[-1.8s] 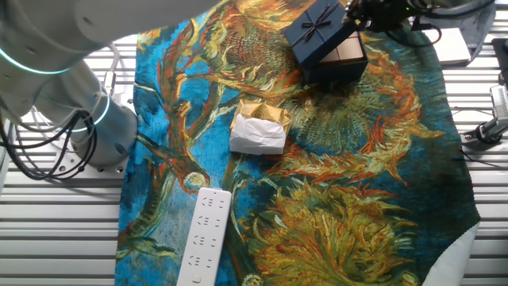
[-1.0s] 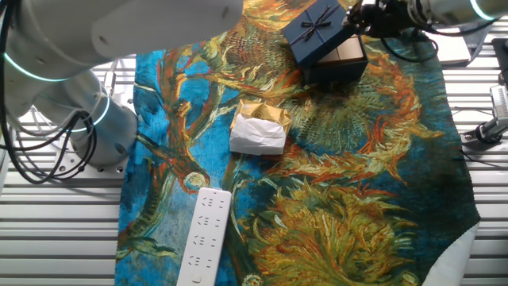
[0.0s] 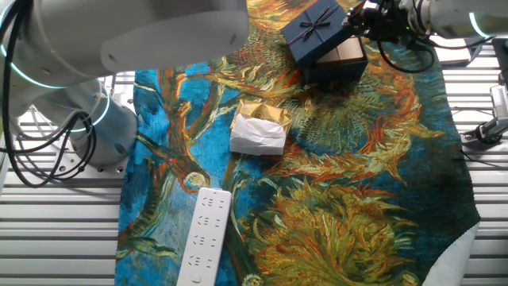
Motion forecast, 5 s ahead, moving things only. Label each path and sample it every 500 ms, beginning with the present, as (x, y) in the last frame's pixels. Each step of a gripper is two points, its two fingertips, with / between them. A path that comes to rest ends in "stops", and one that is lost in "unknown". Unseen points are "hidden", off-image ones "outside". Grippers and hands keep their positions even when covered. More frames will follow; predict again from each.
navy gift box lid with ribbon bow: (318, 31) (319, 30) (320, 29) (322, 26) (322, 24) stops
gripper: (345, 24)/(354, 31) (347, 23)/(355, 31) (350, 20)/(358, 28) (352, 17)/(360, 25) (354, 15)/(361, 24) stops

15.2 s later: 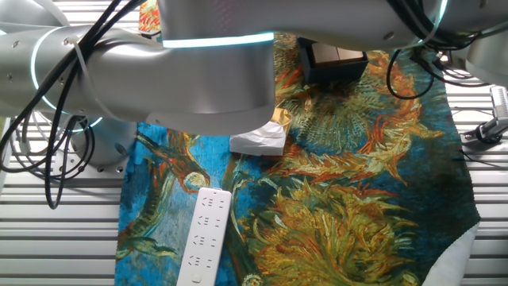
gripper: (356, 9)/(360, 18) (356, 9)/(360, 18) (357, 9)/(361, 18) (356, 9)/(360, 18) (356, 9)/(361, 18) (356, 9)/(361, 18) (357, 8)/(361, 18) (361, 12)/(365, 22) (363, 13)/(367, 22) (363, 16)/(367, 26) (364, 19)/(368, 28)

